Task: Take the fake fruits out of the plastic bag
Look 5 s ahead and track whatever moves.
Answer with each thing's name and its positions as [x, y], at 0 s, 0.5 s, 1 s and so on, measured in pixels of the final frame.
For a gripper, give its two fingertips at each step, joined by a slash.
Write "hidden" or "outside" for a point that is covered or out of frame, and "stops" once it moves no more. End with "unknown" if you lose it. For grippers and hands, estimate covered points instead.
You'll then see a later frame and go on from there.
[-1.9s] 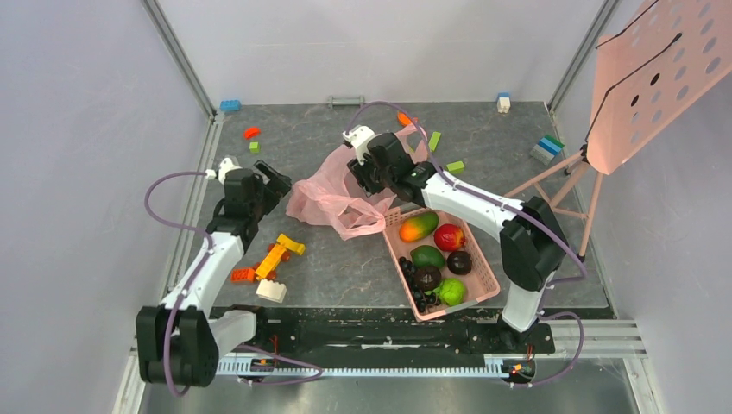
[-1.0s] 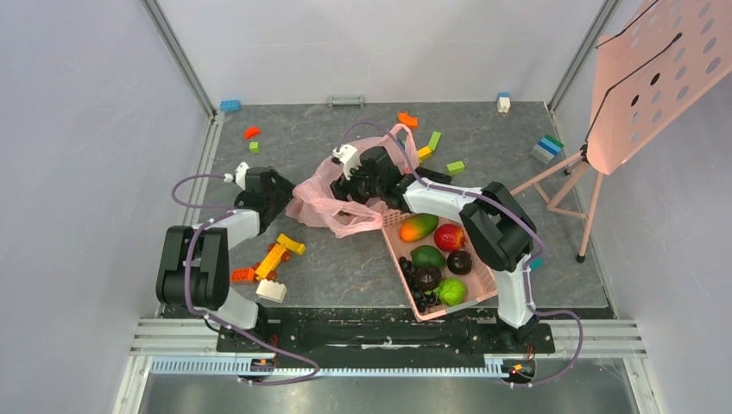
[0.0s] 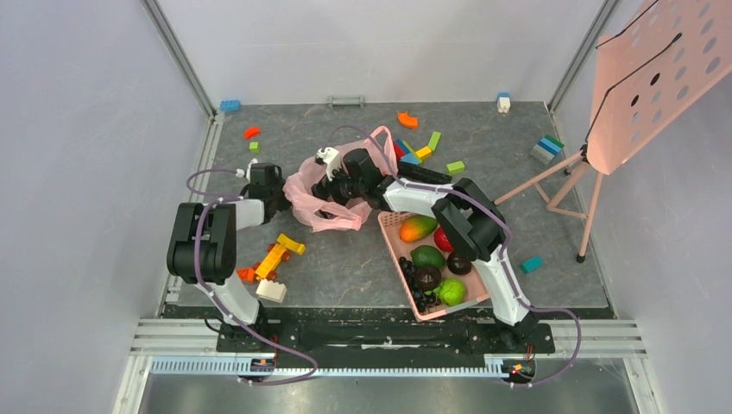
pink plastic bag: [339, 184] [341, 187] [348, 193] [350, 198] [351, 201] [351, 201] [347, 198] [342, 193] [332, 198] [340, 202] [349, 205]
red fake fruit: hidden hidden [335, 192] hidden hidden hidden hidden hidden hidden hidden [347, 202]
robot's left gripper: [298, 195]/[301, 192] [302, 194]/[304, 192] [305, 194]/[307, 193] [310, 193]/[311, 192] [309, 197]/[310, 196] [309, 197]/[310, 196] [311, 197]/[311, 196] stops
robot's right gripper: [311, 212]/[326, 193] [311, 214]/[325, 197] [328, 212]/[338, 201] [346, 197]/[358, 186] [362, 193]/[375, 180] [352, 202]/[365, 189] [329, 216]/[346, 195] [312, 220]/[329, 202] [306, 224]/[323, 203] [329, 221]/[338, 211] [345, 206]/[355, 196]

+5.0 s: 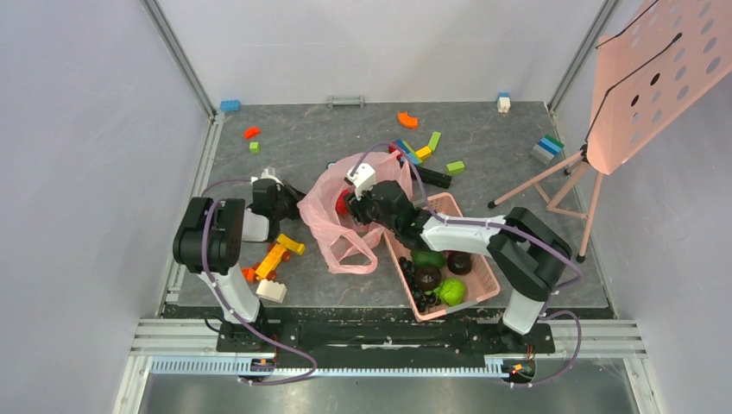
red fake fruit: [347, 202] [347, 202] [347, 202] [347, 202] [349, 205] [355, 200] [373, 188] [395, 191] hidden [427, 236] [427, 235]
robot's right gripper: [346, 206]/[356, 196] [357, 197]/[370, 185] [346, 198]/[368, 182] [335, 199]/[359, 182] [337, 209]/[357, 194] [347, 202]/[365, 189] [354, 187]/[374, 172] [394, 208]/[416, 193] [418, 237]/[441, 225] [415, 241]/[442, 227] [419, 234]/[450, 220]

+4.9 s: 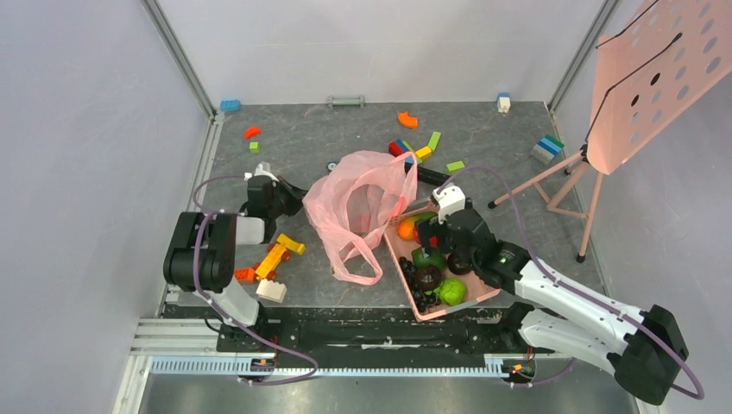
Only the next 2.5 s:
pink plastic bag: [358, 207] [329, 145] [315, 133] [320, 179] [331, 195] [333, 196]
robot's left gripper: [312, 193]/[312, 193] [293, 116]/[293, 116] [277, 80]/[277, 80] [263, 125]/[288, 110] [242, 172]/[273, 160] [243, 221]/[273, 208]
robot's right gripper: [418, 236]/[449, 221] [425, 227]/[458, 214] [436, 223]/[470, 212] [436, 226]/[470, 216] stops

